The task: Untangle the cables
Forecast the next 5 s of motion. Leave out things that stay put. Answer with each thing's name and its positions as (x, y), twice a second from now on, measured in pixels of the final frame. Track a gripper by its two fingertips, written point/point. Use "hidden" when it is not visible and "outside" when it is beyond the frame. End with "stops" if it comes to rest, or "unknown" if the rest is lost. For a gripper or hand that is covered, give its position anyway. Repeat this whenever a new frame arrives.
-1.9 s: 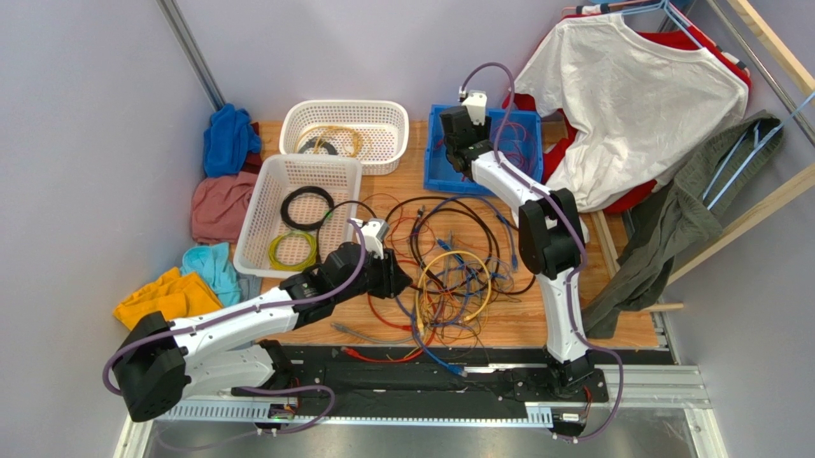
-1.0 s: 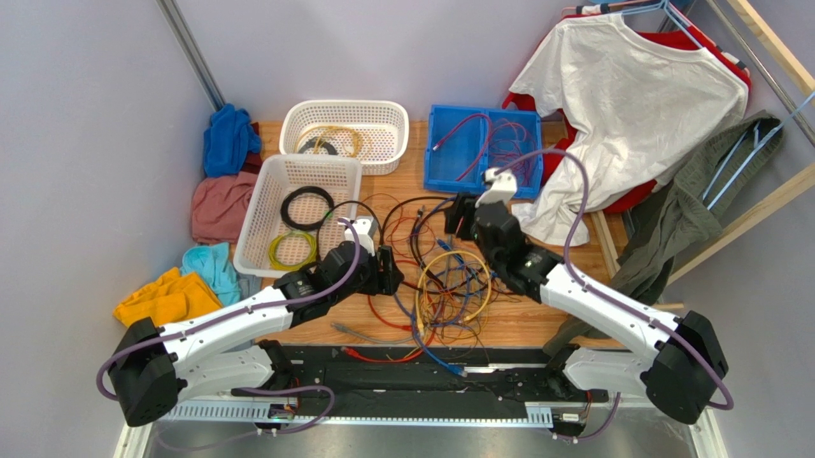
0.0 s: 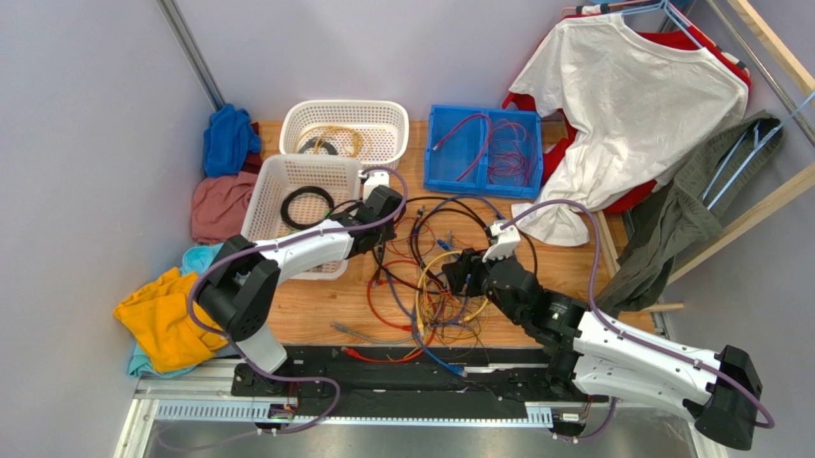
short red network cable: (405, 295) (405, 295) (405, 295) (405, 295) (405, 295) (405, 295) (405, 295) (401, 260) (406, 236) (403, 200) (416, 212)
black cable: (388, 248) (385, 232) (422, 251) (422, 253) (420, 254) (420, 254) (420, 254) (420, 244) (422, 243) (421, 248) (420, 251)
robot's left gripper: (379, 226)/(386, 226) (385, 197)/(385, 197) (438, 260)/(438, 260) (407, 257)/(438, 266) (374, 273)/(398, 274) (366, 283)/(396, 282) (366, 292)/(380, 291) (371, 261)/(371, 261) (389, 223)/(389, 223) (356, 188)/(356, 188) (391, 206)/(391, 206)
robot's right gripper: (444, 266)/(462, 263) (449, 262)/(467, 259) (467, 253)/(485, 251) (471, 256)/(491, 254) (474, 260)/(494, 260) (494, 248)/(513, 249) (483, 254)/(503, 254) (481, 251)/(500, 251) (479, 251)/(497, 250) (479, 249)/(498, 247) (475, 242)/(496, 238)

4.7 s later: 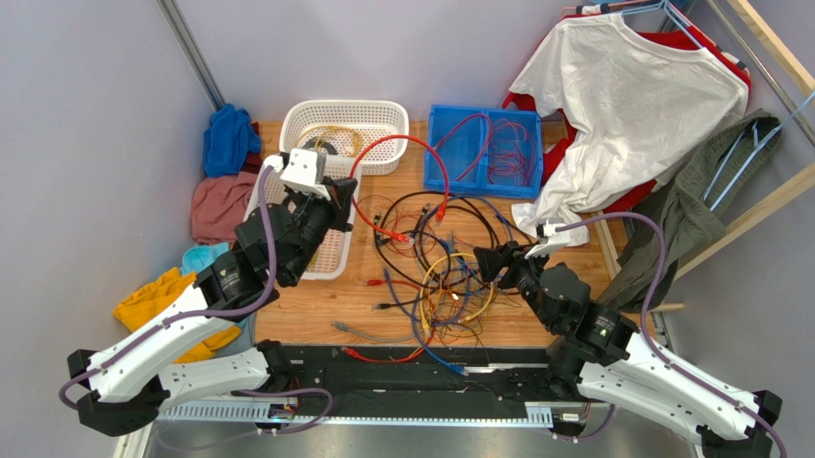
short red network cable: (400, 182) (425, 229) (438, 246) (456, 177) (460, 132) (462, 125) (469, 128) (458, 146) stops
robot's left gripper: (356, 180)/(356, 180) (398, 224)/(398, 224) (409, 237)/(409, 237) (369, 243)/(398, 251) (351, 271)/(375, 273) (354, 277)/(378, 278) (358, 278)/(382, 279) (358, 280)/(383, 282) (355, 278)/(387, 278) (359, 275)/(389, 273) (364, 282)/(392, 279)
robot's right gripper: (476, 249)/(495, 247) (476, 239)/(496, 234) (463, 234)/(467, 233) (483, 170)/(483, 170) (476, 119)/(476, 119) (489, 122)/(489, 122) (499, 120)/(499, 120) (471, 124)/(490, 128) (452, 128)/(473, 134) (424, 253)/(440, 251) (445, 275)/(460, 271)

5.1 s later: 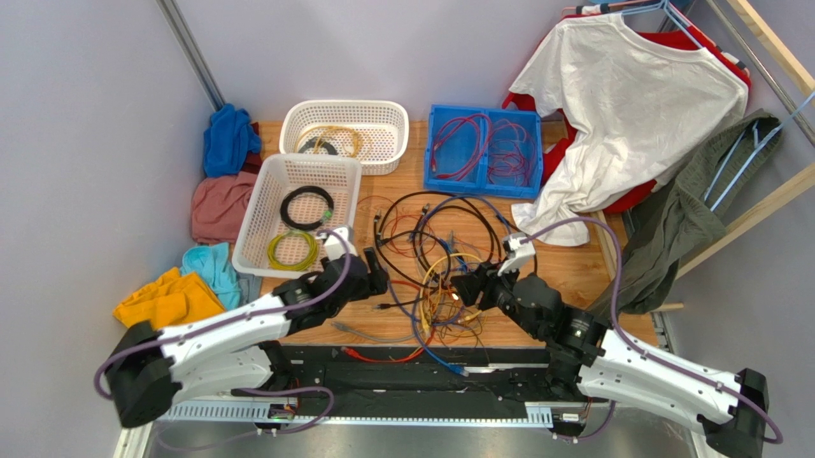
yellow network cable: (456, 290) (456, 290) (456, 290) (456, 290) (454, 283) (443, 259) (439, 271) (444, 275) (432, 218) (397, 154) (423, 182)
black cable: (420, 251) (420, 251) (420, 251) (420, 250) (418, 249) (413, 247) (409, 249) (403, 254) stops
grey network cable: (401, 318) (401, 318) (401, 318) (400, 318) (397, 313) (392, 303) stops
robot's left gripper: (359, 279)/(386, 274) (303, 257)/(335, 243) (323, 235)/(356, 226) (369, 258)/(396, 256) (374, 270)/(399, 268) (372, 255)/(398, 256) (402, 228)/(424, 241) (422, 240)/(427, 244) (415, 177)/(415, 177) (376, 144)/(376, 144) (398, 170)/(398, 170)
robot's right gripper: (452, 279)/(466, 275) (458, 291)/(472, 287) (452, 293)/(469, 288) (476, 262)/(499, 263) (483, 270)/(485, 270) (466, 247)/(467, 247) (457, 258)/(458, 258) (462, 261)/(463, 261) (473, 257)/(499, 254) (477, 266)/(500, 263) (443, 264)/(463, 257)

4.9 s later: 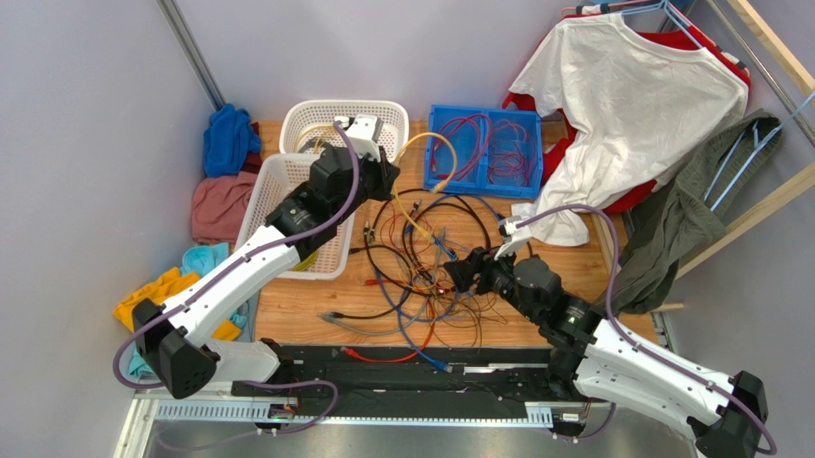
yellow network cable: (423, 182) (427, 186) (409, 175) (390, 173) (372, 159) (351, 110) (348, 120) (337, 139) stops
thin yellow wire: (453, 305) (453, 305) (458, 298) (470, 268) (503, 233) (472, 273) (462, 282) (463, 276) (486, 252) (484, 255) (478, 258)
robot's left gripper: (398, 170)/(398, 170) (399, 173)/(399, 173) (381, 165)/(381, 165) (363, 165)/(363, 165) (346, 155)/(346, 155) (324, 96)/(324, 96) (325, 112)/(340, 107) (356, 121)/(391, 114) (402, 240)/(428, 250) (434, 240)/(455, 262) (458, 258)/(477, 280)
robot's right gripper: (445, 264)/(466, 258) (417, 260)/(434, 255) (467, 244)/(467, 244) (485, 235)/(485, 235) (517, 171)/(517, 171) (472, 243)/(472, 243) (460, 246)/(460, 246) (465, 237)/(465, 237) (490, 221)/(490, 221) (489, 227)/(489, 227) (479, 233)/(479, 233)

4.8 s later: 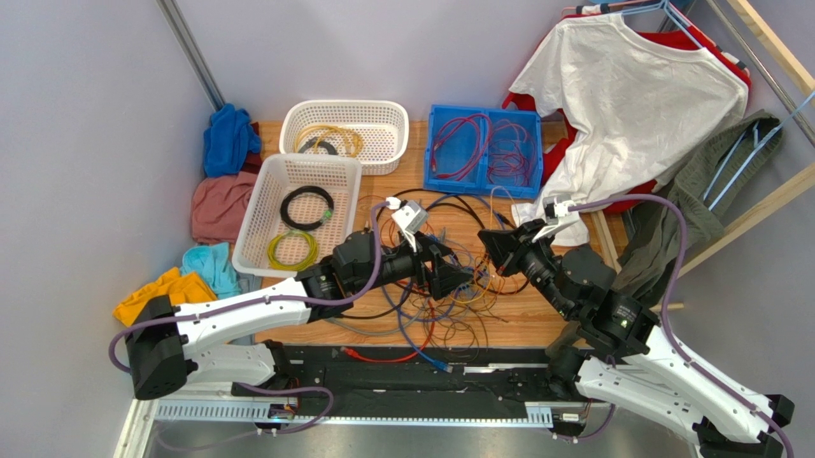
thin yellow wire: (479, 258) (478, 258) (513, 242) (546, 225) (551, 215) (526, 217) (497, 223) (480, 228) (476, 231) (472, 226) (414, 196)
robot's left gripper: (452, 251)/(473, 273) (467, 264)/(482, 281) (462, 268)/(462, 268) (399, 295)/(399, 295) (394, 285)/(394, 285) (356, 229)/(387, 235) (434, 239)/(455, 267) (471, 246)/(482, 282) (492, 268)/(493, 270) (474, 260)/(474, 260) (385, 169)/(385, 169)
robot's right gripper: (480, 232)/(480, 232) (477, 234)/(477, 234) (483, 231)/(483, 231) (542, 172)/(542, 172) (552, 158)/(552, 158) (530, 157)/(530, 157) (473, 183)/(473, 183) (461, 192)/(461, 192) (462, 195)/(462, 195) (464, 208)/(478, 200) (481, 232)/(503, 225)

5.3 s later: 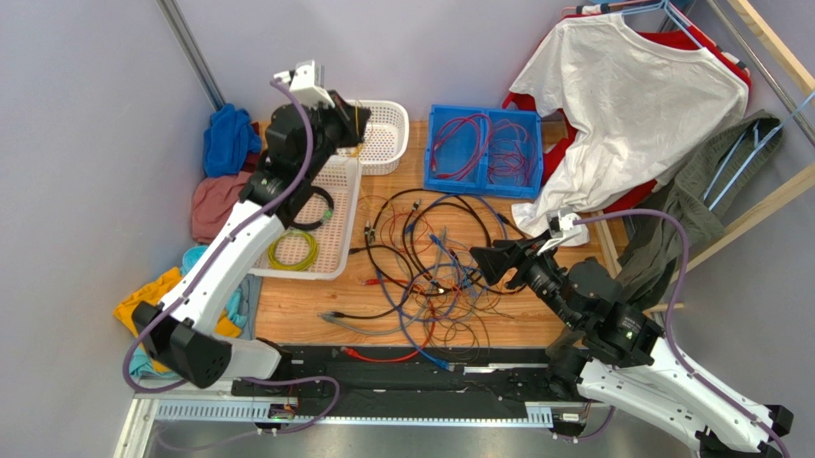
thin yellow wire: (363, 172) (357, 109) (347, 123) (345, 122) (342, 124) (340, 132) stops
thin orange wire: (414, 254) (414, 254) (414, 254) (414, 254) (414, 254) (414, 254) (414, 254) (414, 254) (414, 254) (427, 231) (421, 234)
robot's left gripper: (367, 111)/(367, 111) (359, 46)/(359, 46) (349, 67)/(349, 67) (351, 39)/(351, 39) (332, 72)/(332, 72) (319, 90)/(346, 83) (361, 89)/(395, 87) (385, 226)/(418, 227) (370, 240)/(402, 239) (360, 228)/(392, 226) (389, 223)/(412, 238)
robot's right gripper: (471, 249)/(492, 242) (464, 265)/(482, 259) (461, 277)/(479, 273) (463, 275)/(480, 270) (463, 275)/(480, 271) (461, 276)/(478, 272) (484, 247)/(506, 248) (447, 270)/(467, 267) (454, 288)/(454, 288) (460, 220)/(460, 220) (455, 229)/(455, 229)

